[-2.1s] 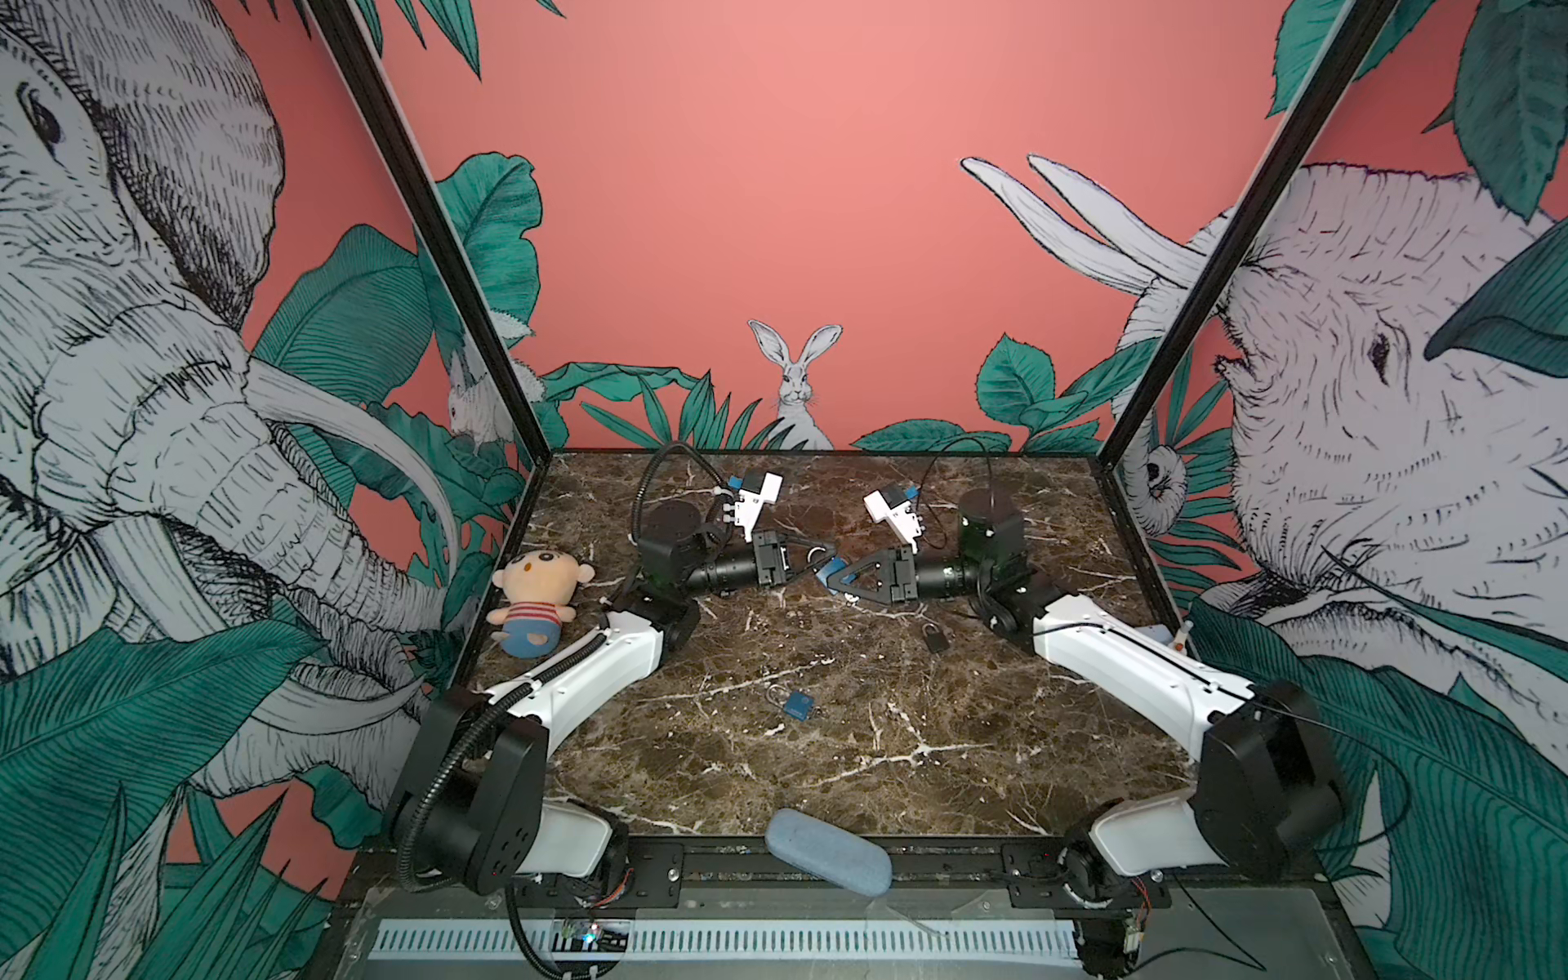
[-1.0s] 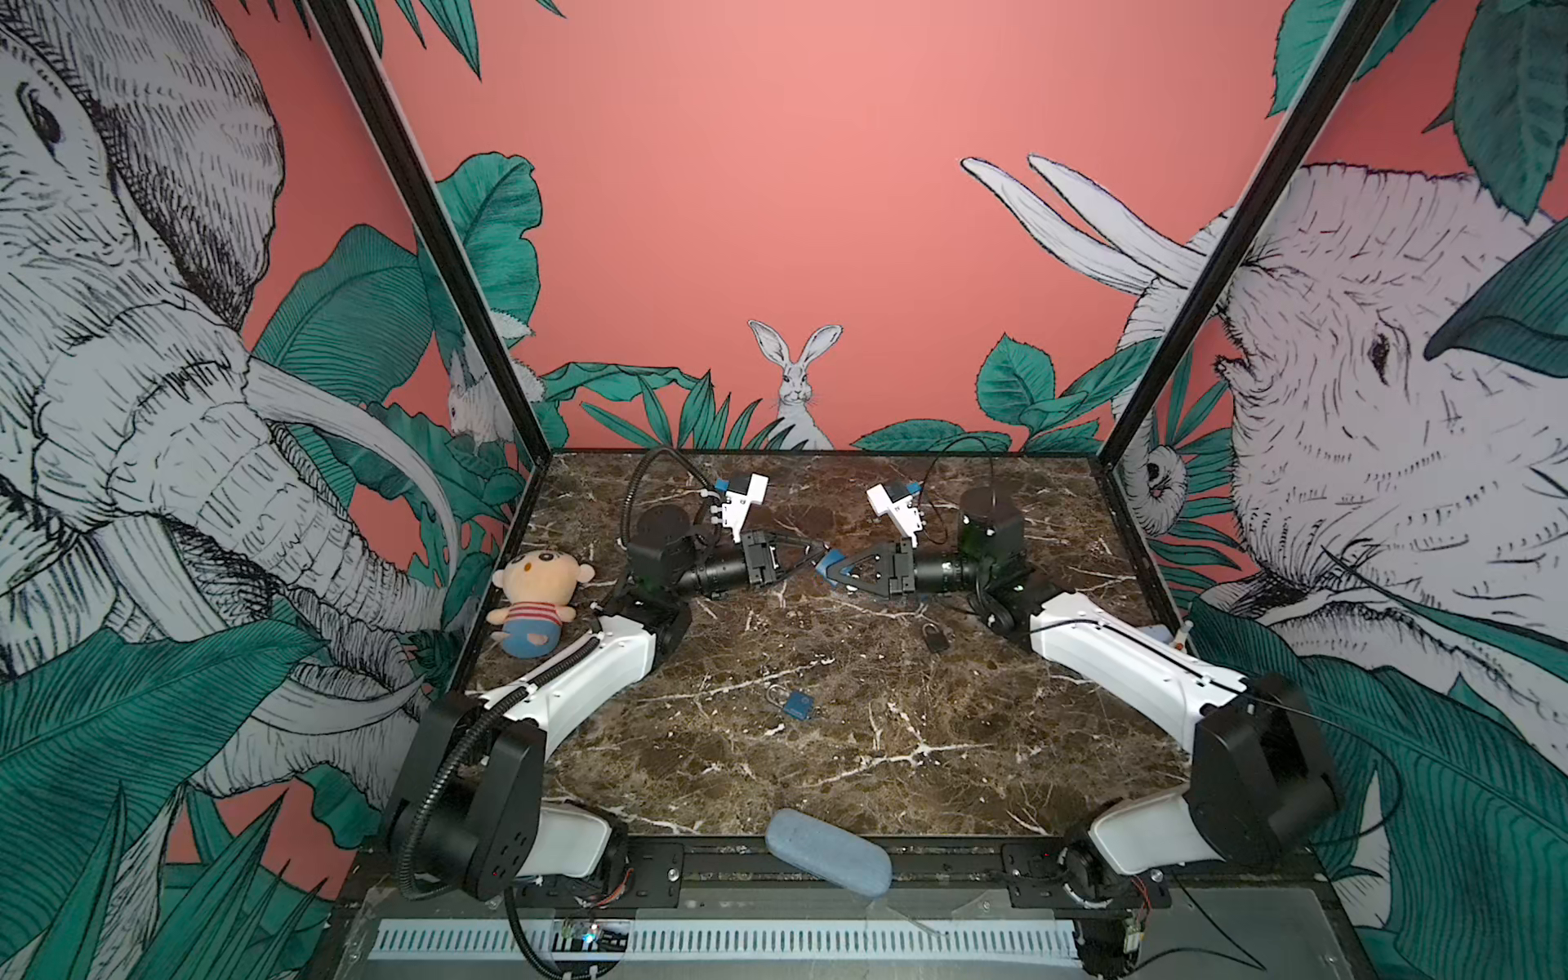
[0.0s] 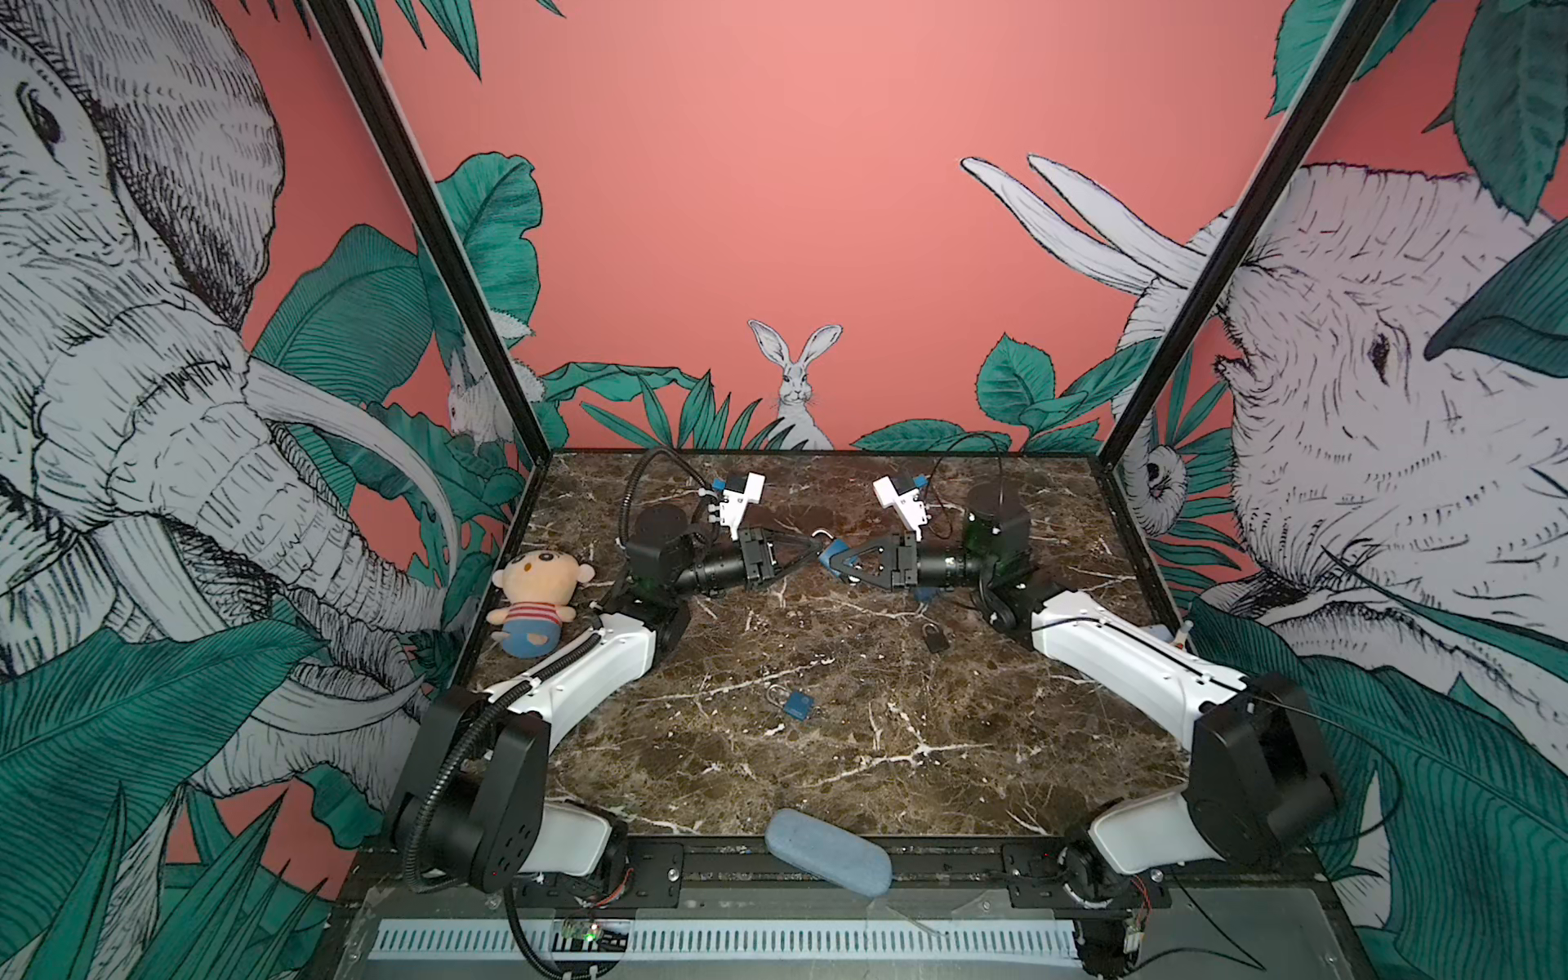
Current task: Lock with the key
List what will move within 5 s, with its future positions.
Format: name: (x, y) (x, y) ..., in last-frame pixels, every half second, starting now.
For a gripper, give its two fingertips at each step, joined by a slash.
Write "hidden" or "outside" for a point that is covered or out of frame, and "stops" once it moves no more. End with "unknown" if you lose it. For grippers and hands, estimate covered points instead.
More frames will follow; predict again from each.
blue padlock: (833, 554) (830, 555) (827, 552) (824, 541) (821, 534) (821, 534) (817, 532) (808, 526) (806, 537) (832, 605) (852, 641)
robot's left gripper: (817, 550)/(818, 547) (817, 549)/(819, 547) (818, 548)/(819, 547) (810, 529)/(811, 528) (809, 526)/(810, 525) (809, 526)/(810, 525) (808, 522)/(808, 521) (808, 515)/(808, 514) (792, 519)/(793, 518) (832, 600)/(834, 600) (852, 627)/(853, 626)
robot's right gripper: (831, 565)/(831, 565) (827, 568)/(828, 569) (826, 568)/(826, 569) (836, 572)/(838, 575) (847, 561)/(849, 564) (845, 552)/(847, 554) (843, 551)/(844, 551) (855, 556)/(856, 556) (881, 583)/(881, 583) (926, 613)/(926, 614) (928, 620)/(928, 620)

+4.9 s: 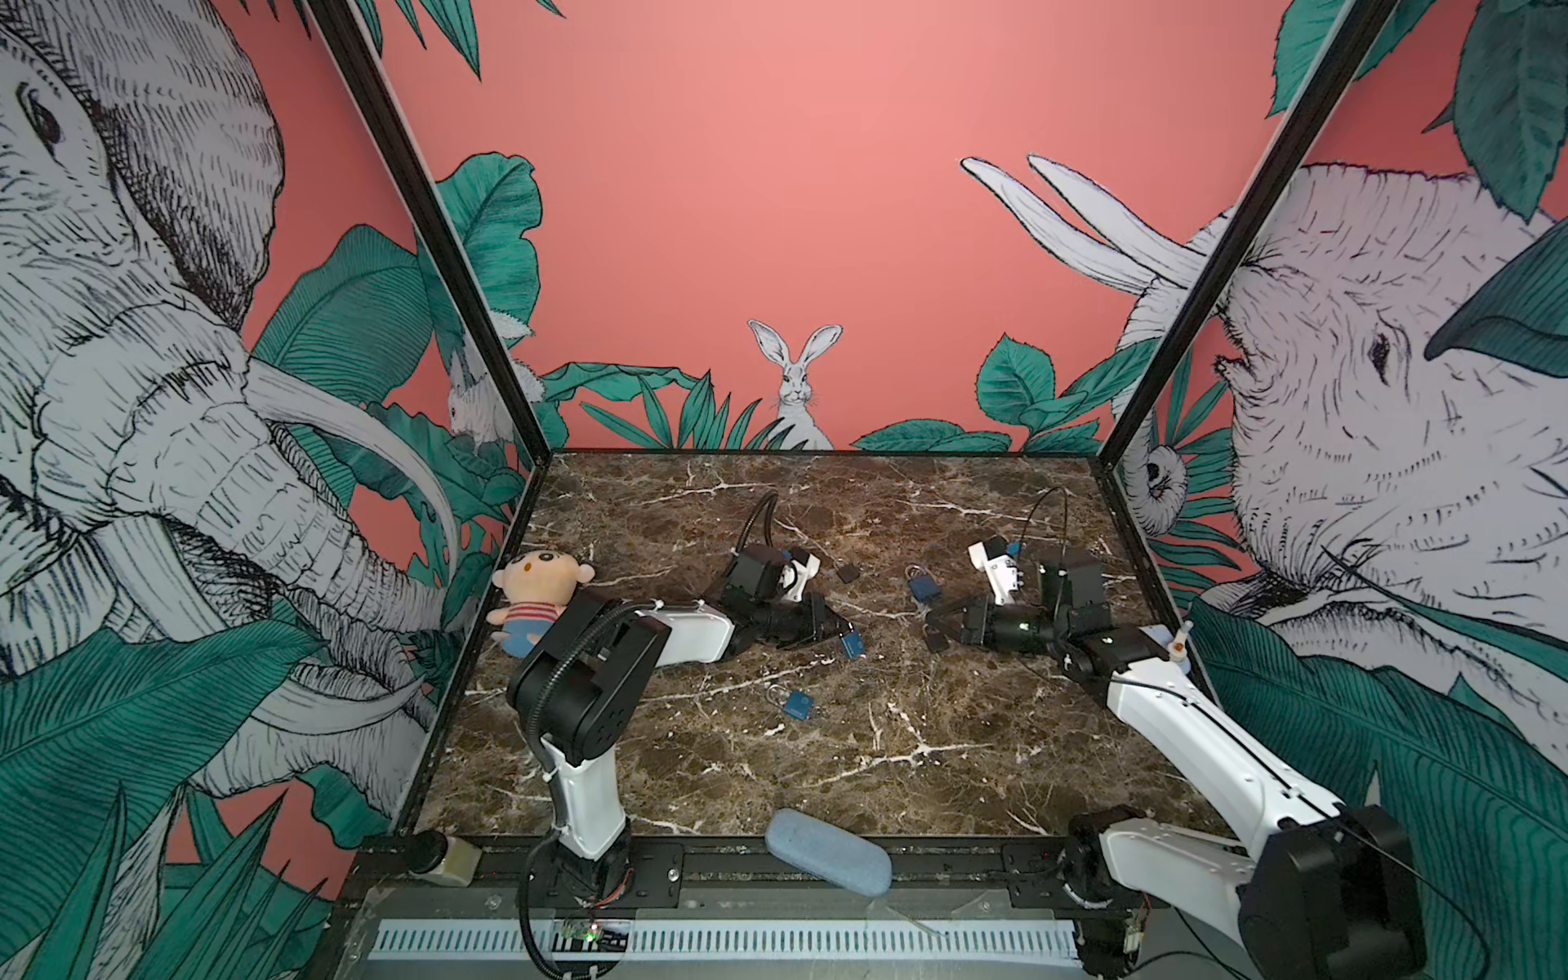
robot's left gripper: (848, 627)/(850, 626) (853, 625)/(855, 624) (847, 627)/(852, 625) (834, 629)/(848, 624) (809, 627)/(826, 622) (778, 592)/(797, 587) (772, 600)/(790, 595) (769, 599)/(787, 594) (732, 613)/(751, 606) (699, 643)/(718, 634) (691, 653)/(710, 643)
robot's right gripper: (928, 618)/(928, 618) (927, 624)/(927, 624) (925, 621)/(925, 621) (924, 620)/(924, 620) (904, 622)/(905, 623) (880, 637)/(880, 637) (872, 633)/(873, 633) (875, 626)/(883, 626) (853, 662)/(865, 655) (807, 707)/(824, 684) (795, 714)/(808, 689)

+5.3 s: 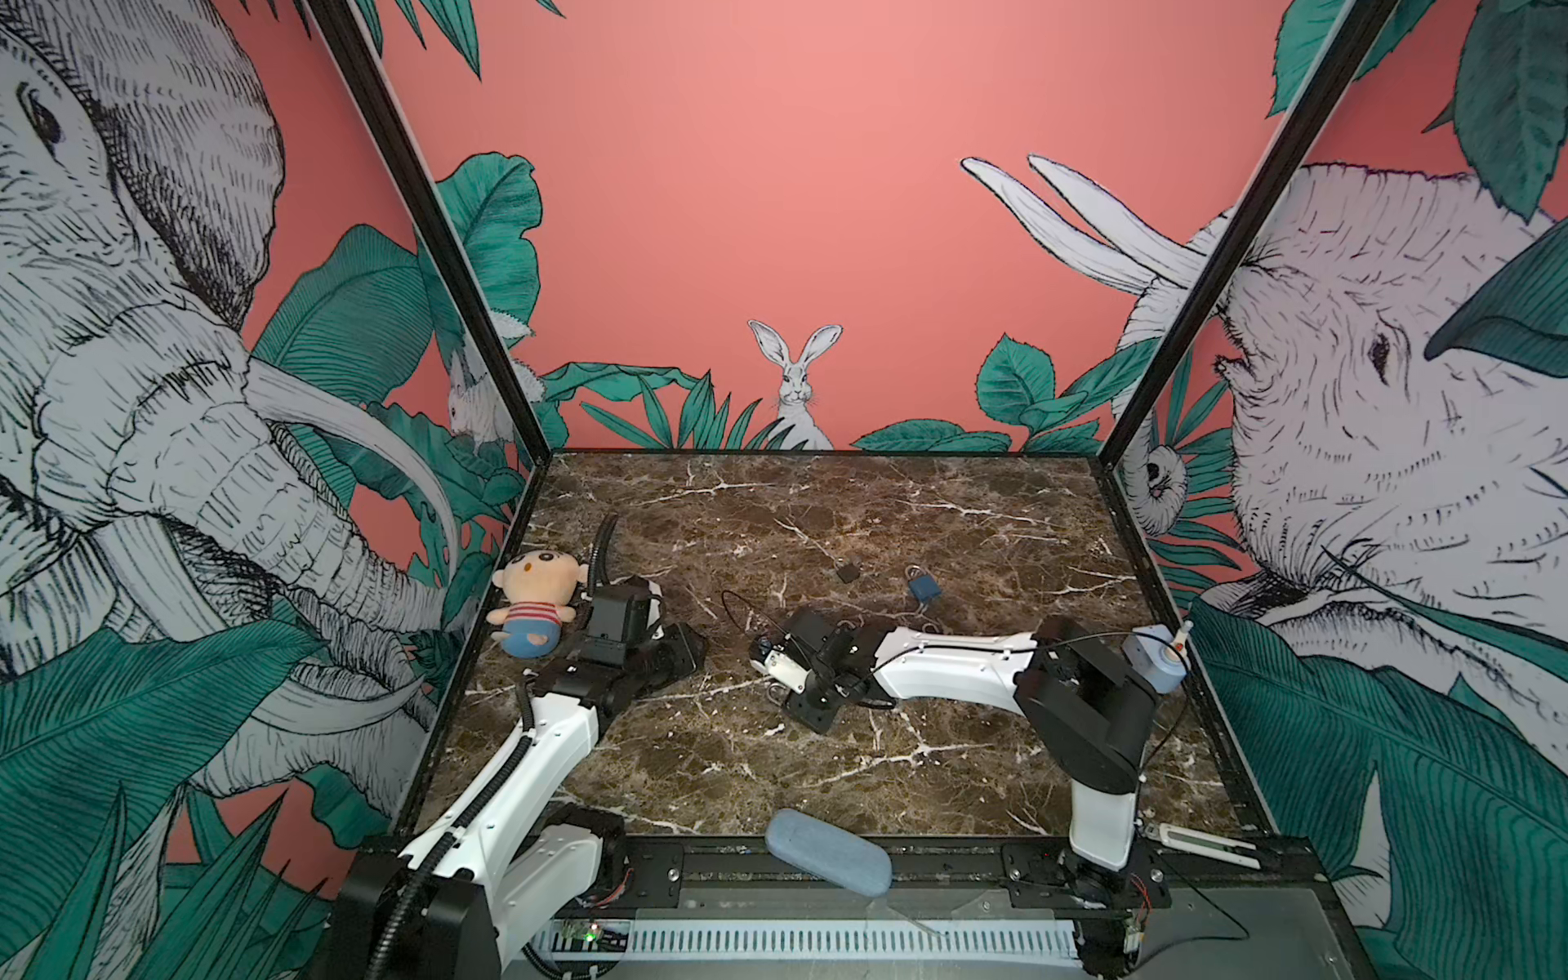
robot's left gripper: (690, 653)/(709, 642) (691, 653)/(709, 642) (691, 653)/(709, 642) (701, 649)/(715, 641) (727, 642)/(743, 633) (761, 631)/(775, 625) (757, 631)/(772, 625) (764, 625)/(779, 619) (769, 625)/(777, 622) stops
robot's right gripper: (793, 716)/(807, 692) (796, 713)/(808, 693) (795, 713)/(808, 692) (795, 709)/(806, 693) (784, 674)/(796, 657) (783, 668)/(796, 651) stops

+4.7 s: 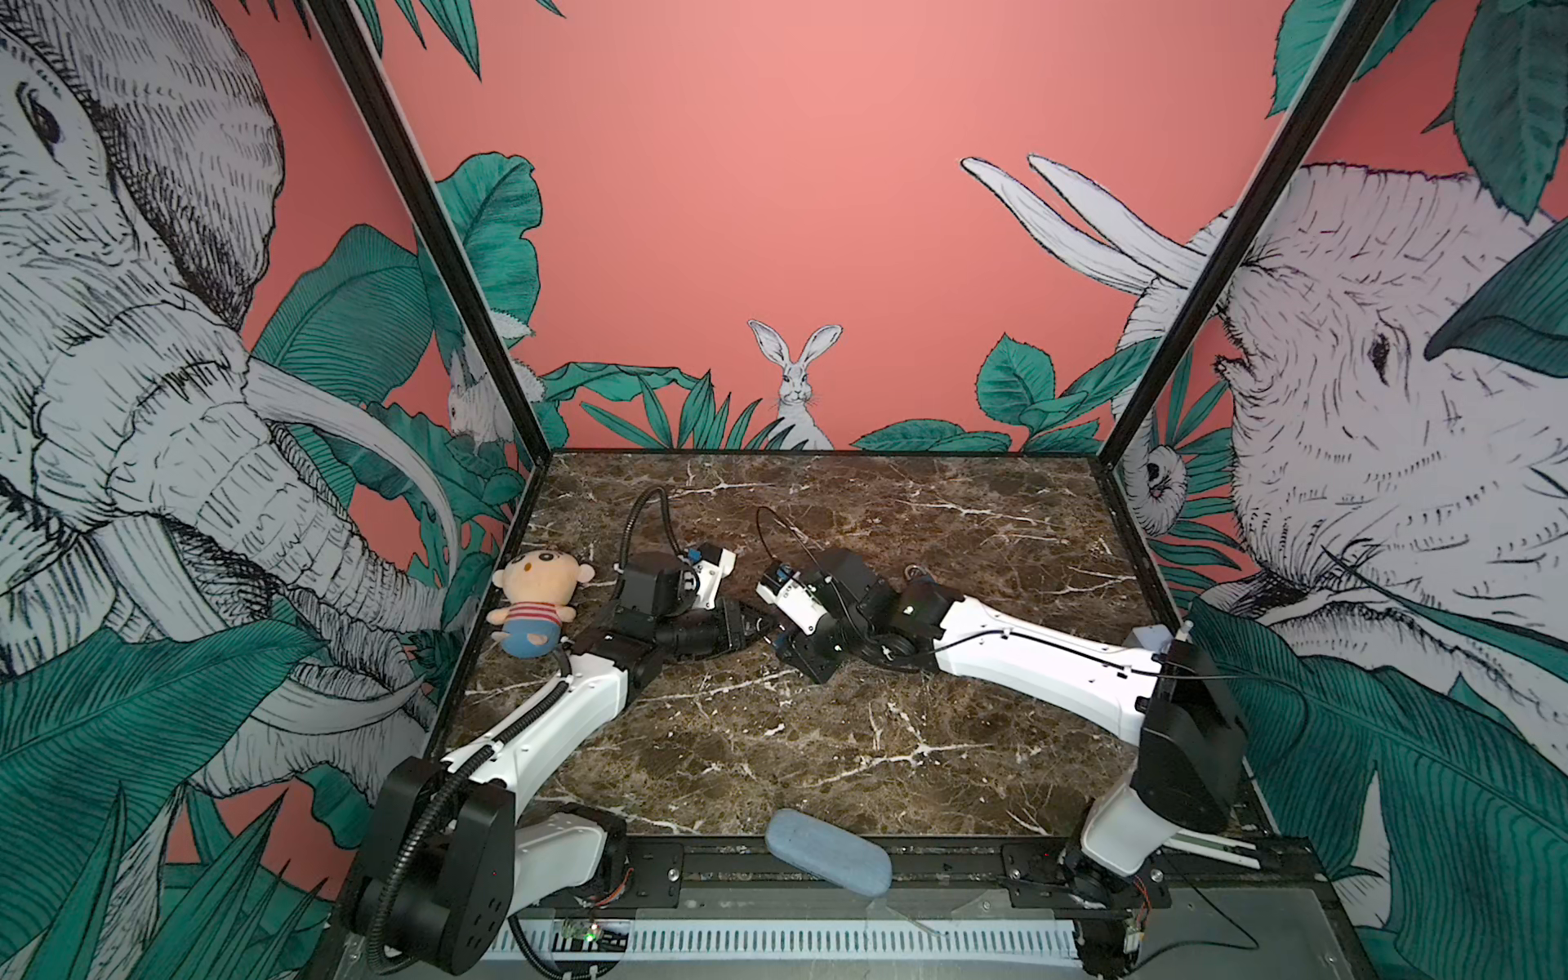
blue padlock: (777, 642) (779, 642) (774, 590) (781, 551) (784, 540) (786, 534) (785, 534) (784, 536) stops
robot's left gripper: (772, 627)/(779, 624) (778, 621)/(779, 621) (764, 577)/(765, 576) (768, 538)/(769, 537) (769, 530)/(770, 528) (770, 525)/(770, 523) (770, 523)/(770, 521) (769, 521)/(770, 520) (745, 527)/(754, 515) (750, 545)/(761, 538) (755, 542)/(764, 537)
robot's right gripper: (780, 655)/(793, 640) (781, 656)/(795, 641) (816, 596)/(834, 586) (806, 557)/(820, 542) (789, 548)/(798, 537) (785, 546)/(793, 536) (784, 545)/(790, 536) (783, 546)/(785, 543) stops

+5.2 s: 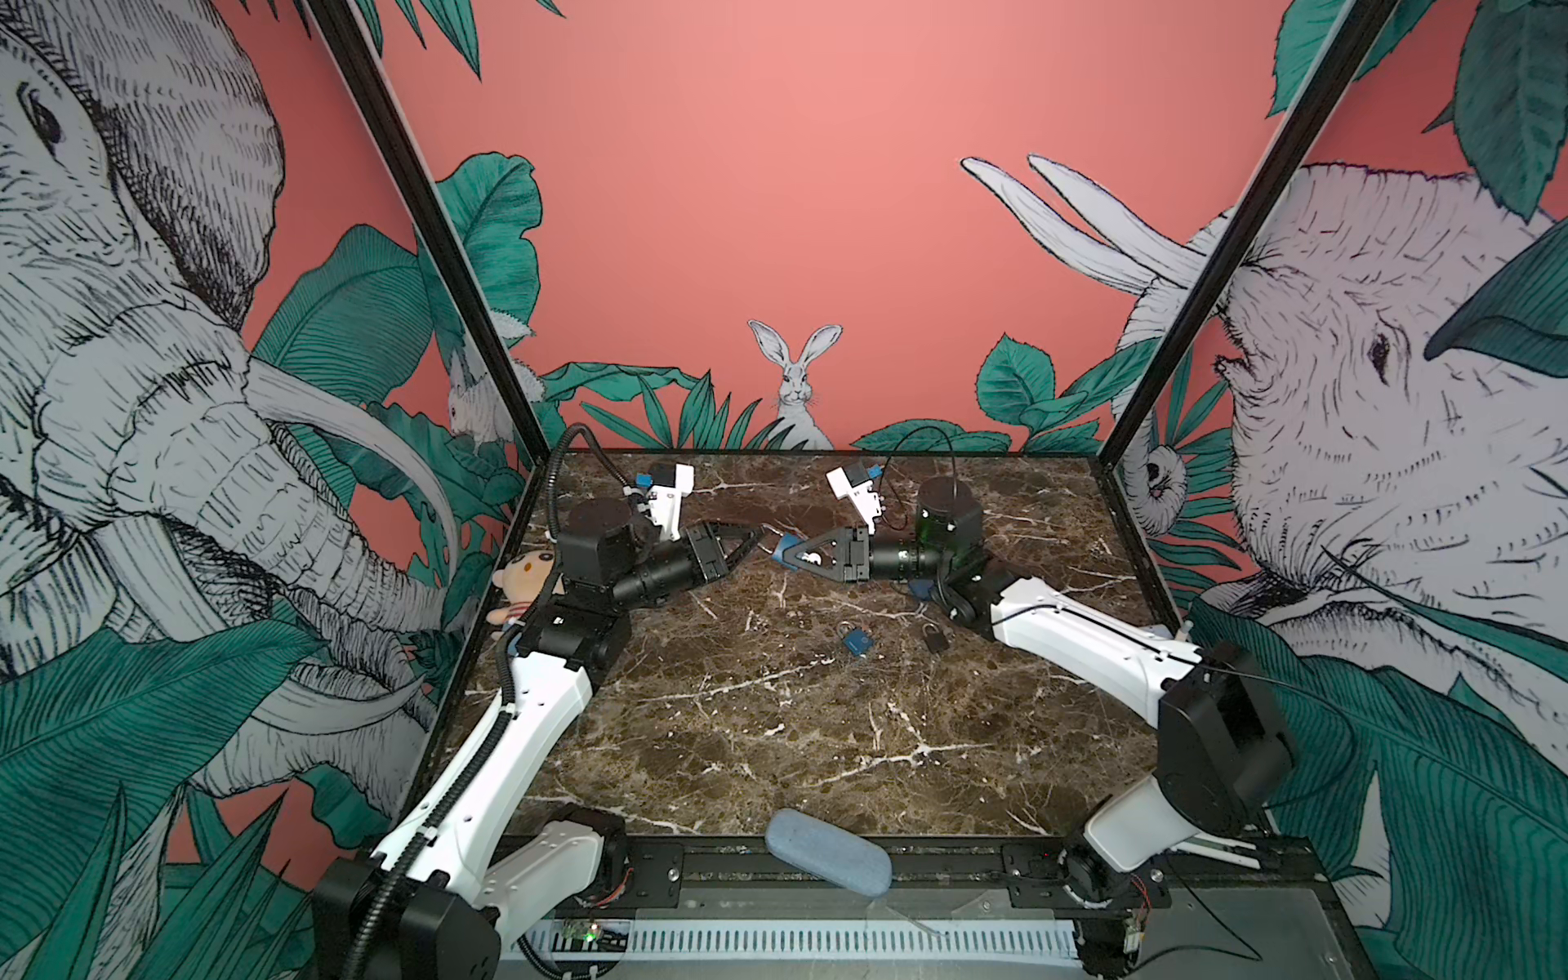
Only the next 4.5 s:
robot's left gripper: (753, 537)/(762, 532) (757, 535)/(762, 532) (760, 531)/(762, 530) (761, 530)/(762, 530) (761, 537)/(763, 537) (763, 544)/(765, 544) (768, 551)/(770, 550) (772, 562)/(773, 561) (777, 564)/(779, 563) (785, 564)/(786, 564)

